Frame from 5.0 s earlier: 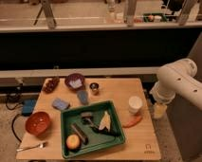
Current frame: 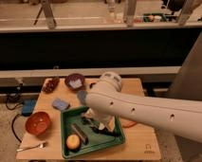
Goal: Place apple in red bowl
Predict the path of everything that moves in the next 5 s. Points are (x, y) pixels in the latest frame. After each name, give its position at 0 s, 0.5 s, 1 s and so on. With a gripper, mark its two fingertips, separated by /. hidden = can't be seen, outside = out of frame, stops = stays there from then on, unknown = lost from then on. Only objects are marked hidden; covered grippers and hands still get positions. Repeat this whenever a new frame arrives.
robot's right gripper: (111, 129)/(86, 116) (103, 131)/(77, 121) (99, 134)/(72, 125) (94, 138)/(67, 130) (91, 140)/(63, 133) (90, 140)/(62, 134) (90, 141)/(65, 133) (89, 144)/(68, 132) (87, 145)/(68, 131) (86, 146)/(68, 130) (85, 146)/(68, 130)

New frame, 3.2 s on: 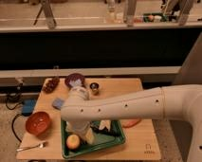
yellow-red apple: (73, 142) (73, 142) (73, 142) (73, 142) (73, 142) (73, 142) (72, 142) (70, 140) (68, 139) (66, 137) (64, 136)
robot's right gripper: (90, 142)/(66, 132) (88, 145)/(68, 132) (86, 145)/(68, 130) (85, 146)/(68, 130) (85, 146)/(68, 130) (84, 145)/(67, 129) (84, 145)/(66, 130) (82, 145)/(67, 133) (80, 146)/(67, 135) (79, 147)/(66, 136) (75, 142)/(68, 137)

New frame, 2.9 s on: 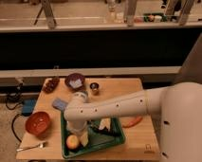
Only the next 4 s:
yellow-red apple: (73, 142) (71, 141) (69, 139) (67, 137) (64, 136) (62, 134) (60, 133) (58, 131) (57, 130)
robot's right gripper: (84, 145)/(66, 130) (83, 146)/(66, 132) (80, 146)/(67, 135) (79, 147)/(66, 136) (76, 144)/(67, 137) (71, 135)/(70, 134) (68, 131)/(66, 130) (64, 129)/(62, 128) (57, 126)/(56, 125)

